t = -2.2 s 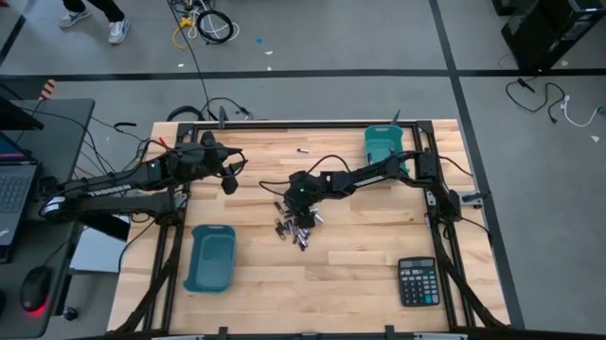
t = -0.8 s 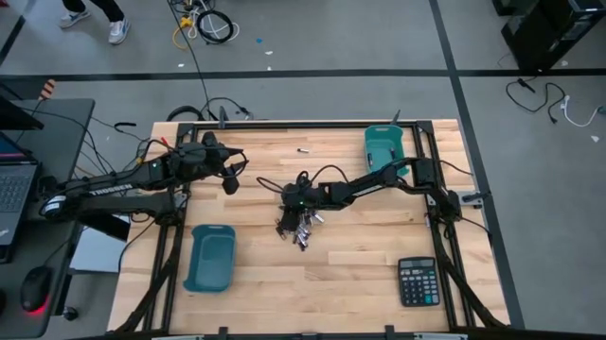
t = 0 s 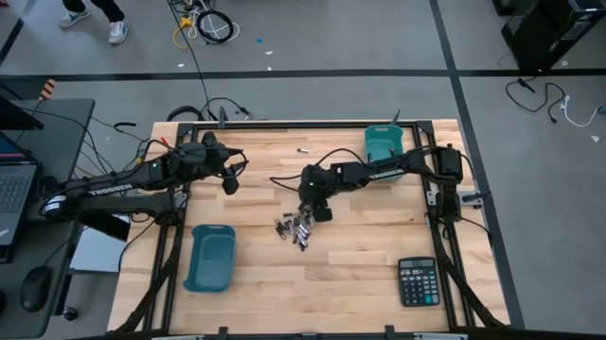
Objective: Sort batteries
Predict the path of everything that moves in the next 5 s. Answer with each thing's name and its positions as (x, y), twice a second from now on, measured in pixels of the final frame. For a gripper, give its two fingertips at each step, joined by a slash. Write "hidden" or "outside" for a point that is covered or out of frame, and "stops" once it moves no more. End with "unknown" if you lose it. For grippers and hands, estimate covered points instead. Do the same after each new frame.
robot's right gripper: (306, 204)/(304, 196) (303, 203)/(301, 195) (303, 206)/(300, 198) (301, 209)/(298, 201) (301, 206)/(300, 205) (299, 194)/(299, 193) (328, 156)/(329, 154) (375, 150)/(377, 150) (384, 154)/(385, 154) stops

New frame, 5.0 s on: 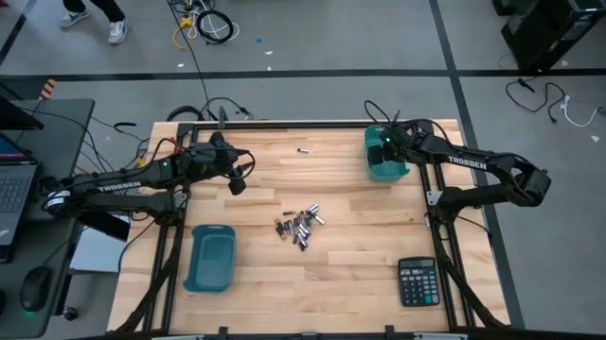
robot's left gripper: (250, 152)/(254, 162) (250, 152)/(254, 162) (249, 153)/(254, 163) (252, 158)/(256, 168) (252, 162)/(256, 172) stops
robot's right gripper: (385, 150)/(388, 150) (385, 150)/(388, 150) (383, 149)/(387, 148) (344, 148)/(347, 145) (306, 173)/(308, 168) (286, 192)/(287, 187) (288, 205)/(288, 200) (289, 211)/(288, 205) (286, 216)/(286, 208) (290, 217)/(290, 209) (291, 213)/(291, 209)

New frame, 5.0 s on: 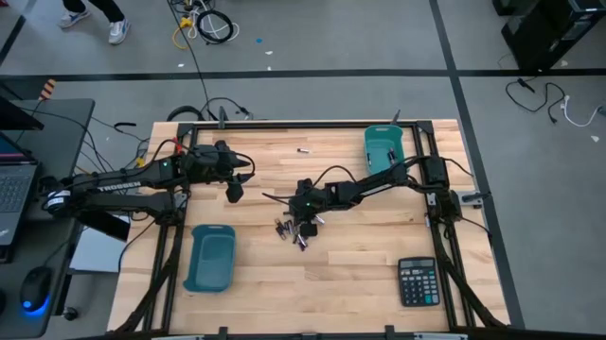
black battery: (289, 212) (290, 203) (290, 193) (291, 187) hidden hidden hidden hidden hidden hidden hidden
robot's left gripper: (251, 165)/(254, 175) (251, 164)/(254, 174) (250, 164)/(254, 174) (250, 164)/(254, 174) (250, 163)/(254, 173) (251, 162)/(255, 172) (251, 162)/(255, 172) (251, 162)/(255, 172) (251, 162)/(255, 172) (249, 166)/(253, 176) (259, 186)/(258, 198)
robot's right gripper: (291, 213)/(291, 209) (291, 211)/(291, 210) (289, 205)/(289, 204) (309, 178)/(309, 177) (350, 151)/(351, 150) (381, 149)/(381, 149) (379, 150)/(381, 150) (376, 148)/(378, 148) (376, 148)/(378, 148) (371, 144)/(374, 143) (349, 145)/(351, 143)

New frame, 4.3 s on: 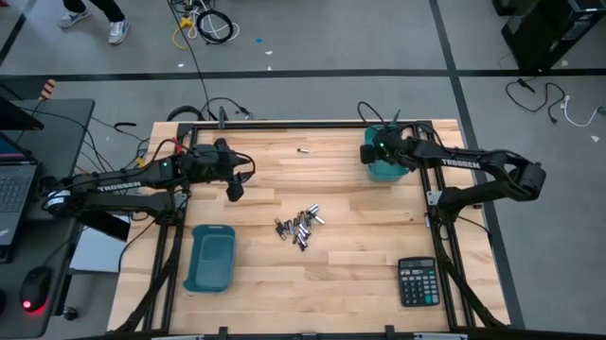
robot's left gripper: (251, 162)/(255, 172) (255, 178)/(256, 189) (264, 191)/(262, 202) (263, 181)/(263, 192) (264, 180)/(265, 191) (265, 201)/(264, 213) (265, 188)/(266, 201) (245, 177)/(246, 191) (245, 181)/(245, 194) stops
robot's right gripper: (375, 148)/(378, 147) (359, 141)/(362, 140) (333, 156)/(335, 153) (304, 187)/(305, 183) (296, 201)/(298, 198) (296, 208)/(298, 205) (283, 214)/(285, 210) (275, 219)/(277, 216) (274, 222)/(275, 218) (275, 224)/(279, 216) (276, 223)/(280, 214)

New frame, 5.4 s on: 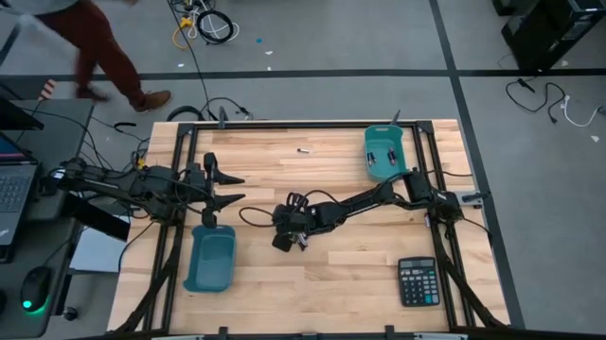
robot's left gripper: (245, 182)/(245, 195) (245, 182)/(245, 195) (246, 183)/(246, 196) (246, 183)/(246, 197) (246, 184)/(246, 197) (247, 187)/(246, 200) (248, 200)/(247, 212) (248, 212)/(246, 224) (248, 210)/(246, 223) stops
robot's right gripper: (275, 225)/(279, 216) (275, 224)/(279, 215) (275, 226)/(278, 218) (276, 221)/(277, 219) (274, 219)/(274, 219) (276, 224)/(276, 224) (280, 232)/(280, 231) (280, 235)/(282, 228) (282, 236)/(284, 225) (286, 235)/(288, 226) (287, 233)/(288, 227)

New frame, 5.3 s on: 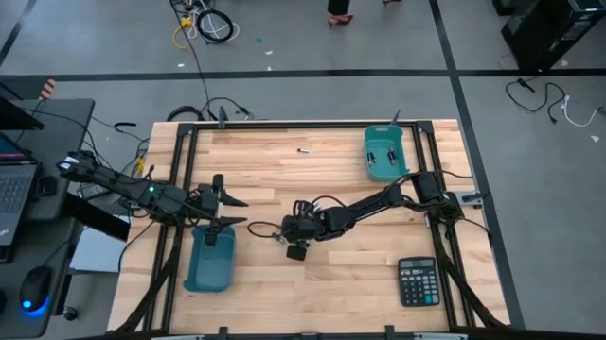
silver and black battery: hidden hidden hidden hidden (336, 205) (340, 200) (344, 195) (349, 190) (354, 185) (358, 182) (358, 181)
robot's left gripper: (248, 206)/(247, 219) (248, 204)/(247, 217) (248, 202)/(248, 215) (248, 201)/(248, 214) (247, 189)/(248, 202) (239, 164)/(245, 176) (235, 153)/(243, 164) (240, 159)/(246, 171) stops
robot's right gripper: (287, 231)/(288, 228) (286, 230)/(286, 228) (283, 225)/(284, 224) (296, 201)/(297, 199) (329, 169)/(330, 168) (369, 144)/(371, 143) (386, 146)/(387, 146) (387, 150)/(388, 150) (383, 148)/(384, 148) stops

